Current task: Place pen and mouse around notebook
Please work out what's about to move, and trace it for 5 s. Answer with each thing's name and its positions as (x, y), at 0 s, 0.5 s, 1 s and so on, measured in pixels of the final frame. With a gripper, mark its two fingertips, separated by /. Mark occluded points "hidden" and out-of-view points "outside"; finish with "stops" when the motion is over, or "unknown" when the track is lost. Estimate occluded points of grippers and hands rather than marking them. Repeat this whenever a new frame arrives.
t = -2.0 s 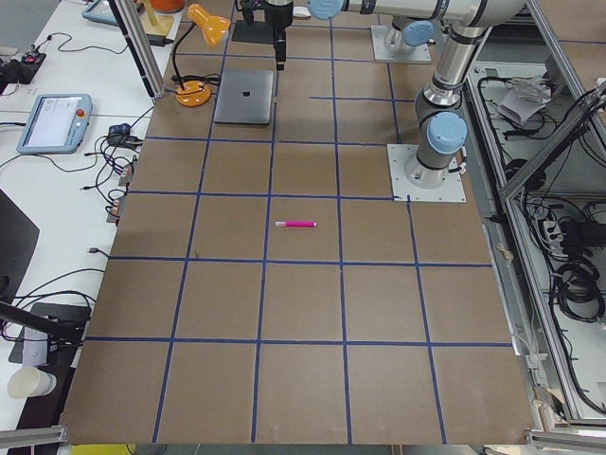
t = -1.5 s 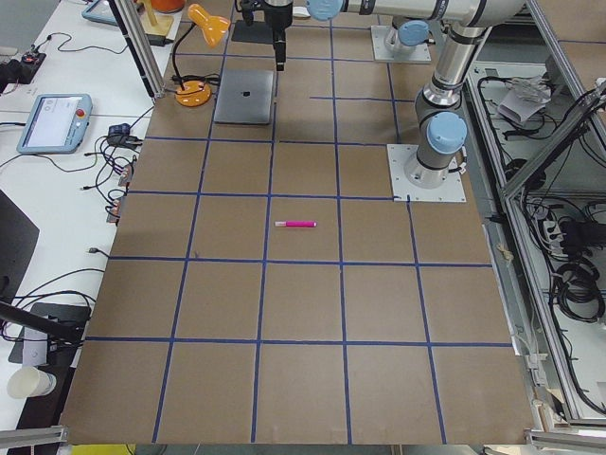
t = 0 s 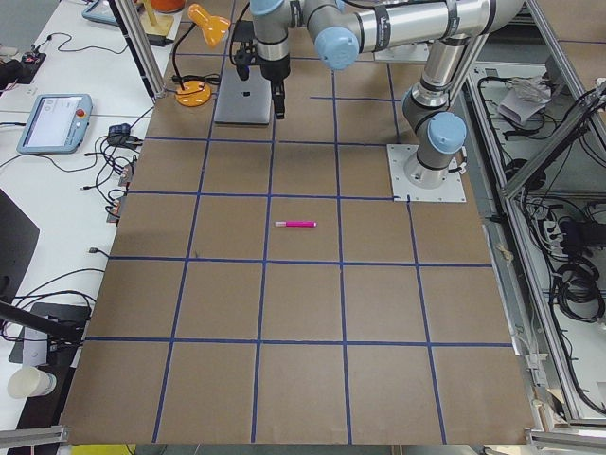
pink pen: (295, 224) (295, 224) (295, 224) (295, 224) (294, 222) (293, 221) (284, 194) (278, 145) (287, 112) (296, 96) (301, 99)
white computer mouse: hidden hidden hidden (293, 5) (274, 14) (255, 23) (251, 29) stops
right gripper: (280, 119)/(280, 112) (288, 159)/(288, 149) (296, 198)/(296, 186) (303, 235)/(303, 221) (303, 231)/(303, 220) (302, 227)/(302, 219) (296, 195)/(293, 189) (289, 142)/(285, 138) (294, 107)/(289, 105) (300, 90)/(295, 90) (306, 91)/(299, 91)
left gripper: outside outside outside (293, 10)/(293, 2) (274, 19)/(274, 11) (255, 27)/(255, 19) (250, 33)/(250, 25) (250, 28)/(250, 19) outside outside outside

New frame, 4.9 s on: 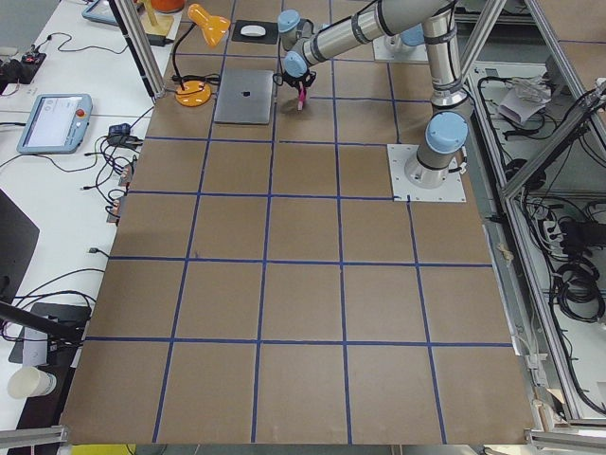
right gripper: (306, 92)/(299, 92) (305, 87)/(294, 81) (304, 81)/(289, 71) (301, 81)/(291, 70) (298, 81)/(293, 70) stops

